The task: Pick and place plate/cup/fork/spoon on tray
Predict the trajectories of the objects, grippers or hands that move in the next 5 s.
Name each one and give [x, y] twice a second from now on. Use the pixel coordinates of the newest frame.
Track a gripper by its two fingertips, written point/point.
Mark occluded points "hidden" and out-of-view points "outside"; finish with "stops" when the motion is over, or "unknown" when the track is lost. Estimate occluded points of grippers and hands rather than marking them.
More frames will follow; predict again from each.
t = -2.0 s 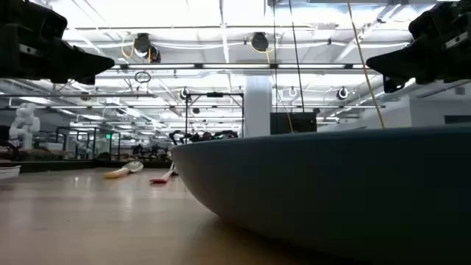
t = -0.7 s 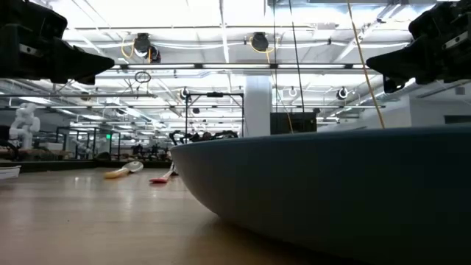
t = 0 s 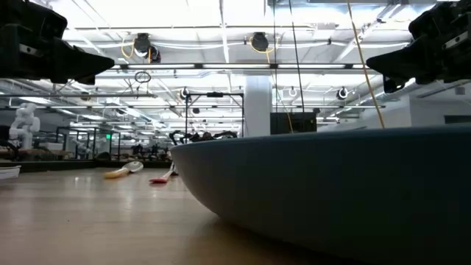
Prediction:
robot's right gripper: [370, 72]/[370, 72] [370, 72]/[370, 72] [370, 72]/[370, 72] [370, 72]/[370, 72] [371, 71]/[371, 71] outside outside outside outside outside outside

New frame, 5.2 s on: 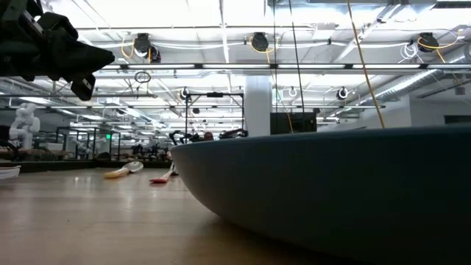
teal faceted cup: hidden hidden hidden hidden hidden hidden [294, 20] [262, 37] [250, 64] [250, 97] [252, 121]
robot's left gripper: [114, 59]/[112, 56] [114, 59]/[112, 56] [114, 59]/[112, 56] [114, 45]/[112, 42] [114, 34]/[113, 31] outside [155, 6]/[155, 4] [177, 4]/[176, 2] [172, 19]/[172, 18] [174, 28]/[174, 27] [173, 33]/[173, 33]
robot's right gripper: outside outside outside outside outside outside outside [271, 30]/[271, 30] [255, 59]/[255, 59] [257, 86]/[257, 86] [256, 111]/[256, 111]

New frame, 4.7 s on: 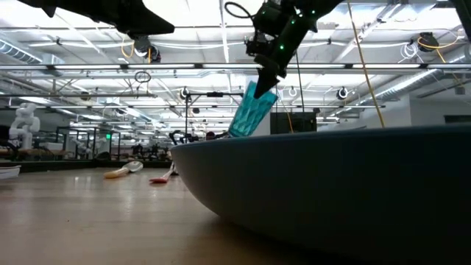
teal faceted cup: [252, 112] [252, 127] [259, 134] [258, 129] [256, 126] [260, 131] [259, 134] [256, 136] stops
robot's left gripper: [174, 30]/[174, 30] [173, 34]/[173, 33] [174, 33]/[173, 32] [175, 28]/[175, 27] [177, 19]/[177, 18] stops
robot's right gripper: [257, 100]/[257, 100] [257, 111]/[257, 111] [265, 122]/[265, 121] [265, 119]/[265, 119] [263, 112]/[263, 112] [265, 114]/[265, 114] [264, 114]/[265, 114] [256, 110]/[257, 110] [254, 101]/[258, 100] [248, 73]/[253, 75] [262, 125]/[263, 124]

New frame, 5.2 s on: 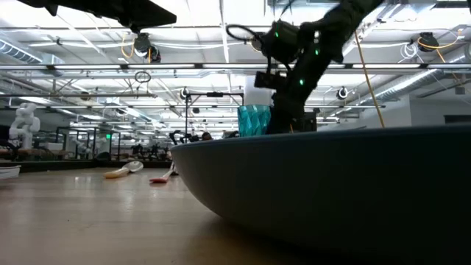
dark blue plate: [397, 190] [397, 190] [397, 190] [397, 190] [397, 190] [397, 190] [397, 190] [397, 180] [397, 133] [342, 48] [308, 80]
robot's left gripper: [177, 20]/[177, 20] [177, 17]/[177, 16] [177, 17]/[177, 16] [177, 16]/[177, 16] [177, 6]/[177, 5] outside [209, 86]/[157, 89] [230, 162]/[160, 196] [239, 158]/[236, 160] [240, 77]/[238, 78] [232, 94]/[232, 95]
robot's right gripper: [266, 141]/[267, 140] [263, 140]/[263, 140] [262, 144]/[262, 144] [258, 145]/[258, 145] [288, 124]/[288, 124] [318, 87]/[318, 88] [316, 77]/[316, 78] [319, 67]/[318, 68] [318, 69]/[317, 70] [317, 35]/[315, 38] [319, 14]/[311, 27]

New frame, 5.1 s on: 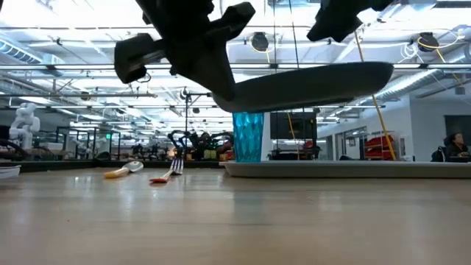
dark blue plate: [302, 87] [293, 101] [289, 106] [287, 107] [293, 119] [310, 131] [317, 140] [317, 153] [319, 160] stops
robot's left gripper: [233, 96]/[232, 97] [228, 107]/[228, 108] [230, 110]/[228, 111] [230, 110]/[230, 110] [241, 103]/[237, 106] [216, 104]/[211, 113] [176, 132]/[172, 140] [196, 123]/[191, 131] [204, 119]/[200, 127] [170, 137]/[165, 144] [152, 142]/[160, 147]
robot's right gripper: [319, 18]/[311, 32] [319, 34]/[308, 47] [326, 69]/[310, 79] [322, 103]/[315, 104] [324, 110]/[324, 110] [334, 116]/[334, 116] [326, 123]/[326, 123] [329, 145]/[329, 144] [327, 147]/[326, 147] [318, 107]/[317, 107] [313, 90]/[313, 91]

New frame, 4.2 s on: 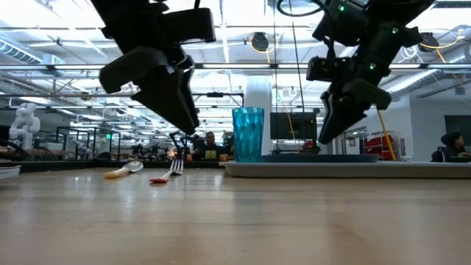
red-handled fork: [169, 173] [169, 173] [169, 173] [169, 173] [169, 173] [168, 173] [170, 164] [184, 120] [216, 65] [248, 33] [260, 36]
robot's left gripper: [197, 125]/[192, 132] [158, 140]/[161, 146] [153, 144]/[166, 147] [164, 148]/[181, 149] [169, 151]/[185, 150] [167, 172]/[183, 173] [174, 176]/[181, 177] [181, 148]/[182, 148] [225, 64]/[225, 63] [253, 21]/[254, 21] [264, 26]/[264, 25]
robot's right gripper: [323, 138]/[323, 137] [313, 93]/[313, 94] [313, 90]/[313, 91] [313, 90]/[314, 91] [315, 91]/[315, 92] [315, 90]/[315, 91] [315, 90]/[316, 91] [314, 88]/[314, 89] [277, 50]/[277, 52] [259, 29]/[260, 43] [250, 34]/[253, 48]

